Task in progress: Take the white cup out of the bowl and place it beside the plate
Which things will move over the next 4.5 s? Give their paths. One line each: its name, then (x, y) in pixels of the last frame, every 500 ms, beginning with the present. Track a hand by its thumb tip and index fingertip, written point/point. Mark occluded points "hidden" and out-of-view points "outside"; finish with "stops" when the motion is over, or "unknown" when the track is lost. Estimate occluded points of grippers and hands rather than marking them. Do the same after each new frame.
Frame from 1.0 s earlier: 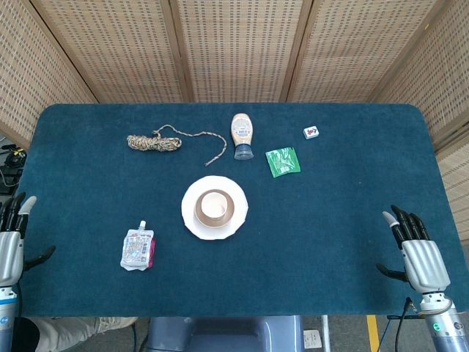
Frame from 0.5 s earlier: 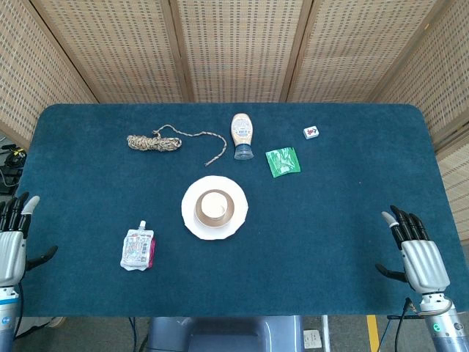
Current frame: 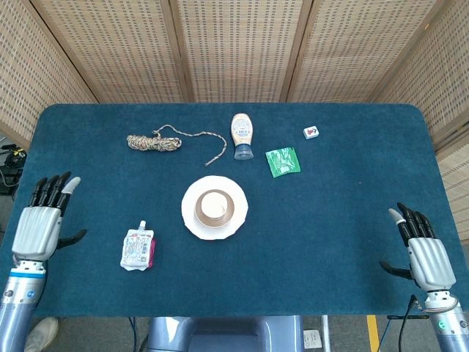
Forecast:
white paper cup: (214, 205) (214, 205) (214, 205) (214, 205) (212, 201) (209, 193) (166, 180) (148, 187) (151, 192) (151, 192)
left robot hand: (86, 230)/(79, 178) (137, 216)/(150, 166) (176, 218)/(196, 178) (196, 218)/(215, 184) (205, 213)/(221, 183) (201, 205)/(215, 175) (154, 196)/(166, 161) (137, 205)/(147, 168) (139, 212)/(147, 168) (130, 208)/(133, 159)
right robot hand: (380, 262)/(389, 210) (381, 262)/(391, 209) (385, 259)/(398, 206) (391, 255)/(407, 203) (394, 254)/(410, 201) (395, 253)/(413, 200) (392, 255)/(408, 201) (388, 256)/(402, 203) stops

